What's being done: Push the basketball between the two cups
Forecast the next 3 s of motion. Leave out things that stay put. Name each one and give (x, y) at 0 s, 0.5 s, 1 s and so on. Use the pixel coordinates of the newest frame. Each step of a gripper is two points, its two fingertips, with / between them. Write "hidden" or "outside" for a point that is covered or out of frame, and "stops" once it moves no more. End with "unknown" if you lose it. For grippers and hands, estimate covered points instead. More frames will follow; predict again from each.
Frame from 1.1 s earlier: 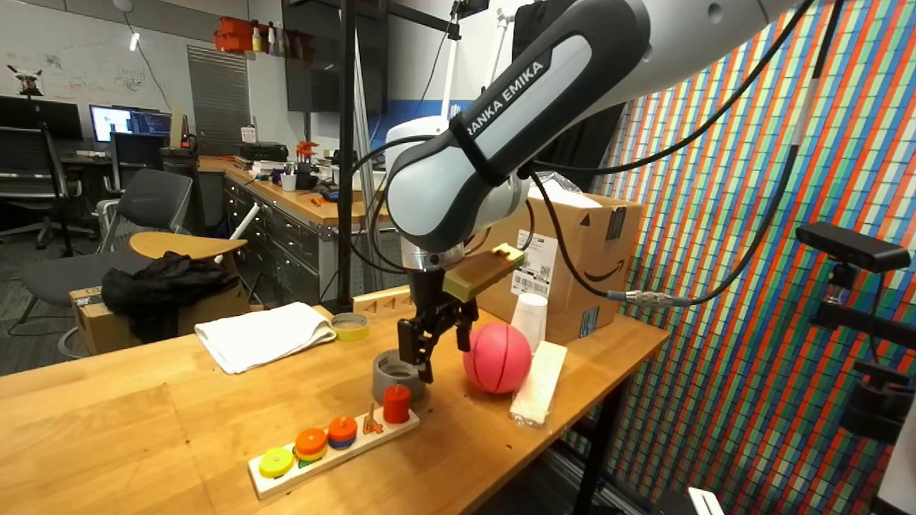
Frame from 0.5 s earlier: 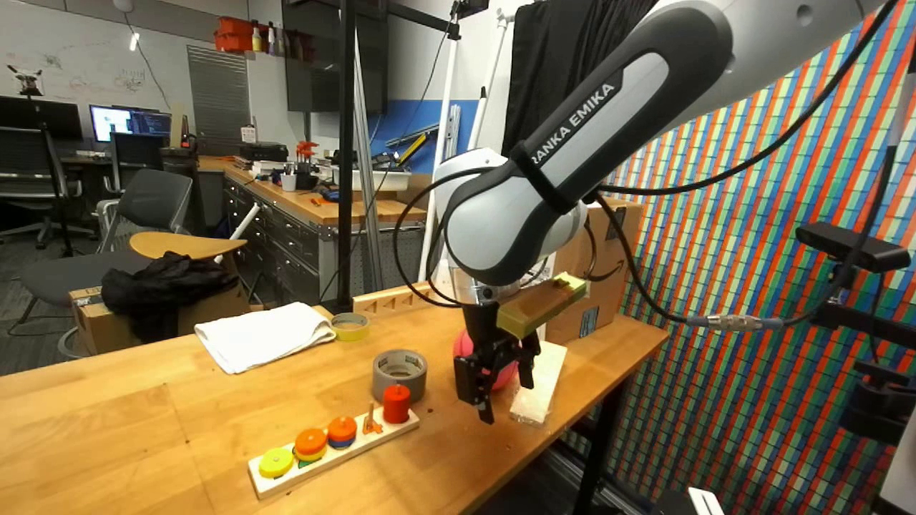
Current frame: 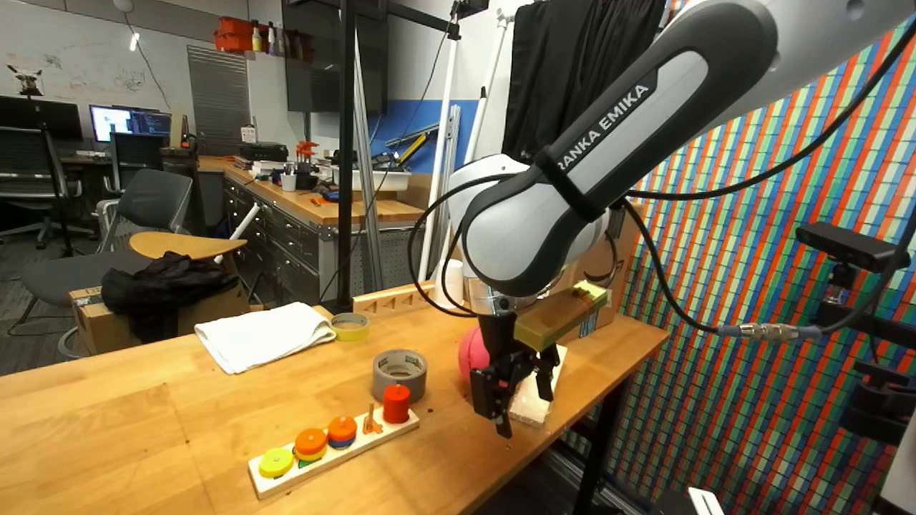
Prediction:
pink mini basketball: (491, 359) (489, 359) (488, 358) (484, 348) (472, 320) (480, 313) (487, 309)
gripper: (545, 398)/(508, 433) (535, 393)/(497, 427) (508, 384)/(472, 415) (486, 360)/(452, 387) (461, 263)/(430, 284) (456, 297)/(425, 321) (456, 330)/(424, 357)

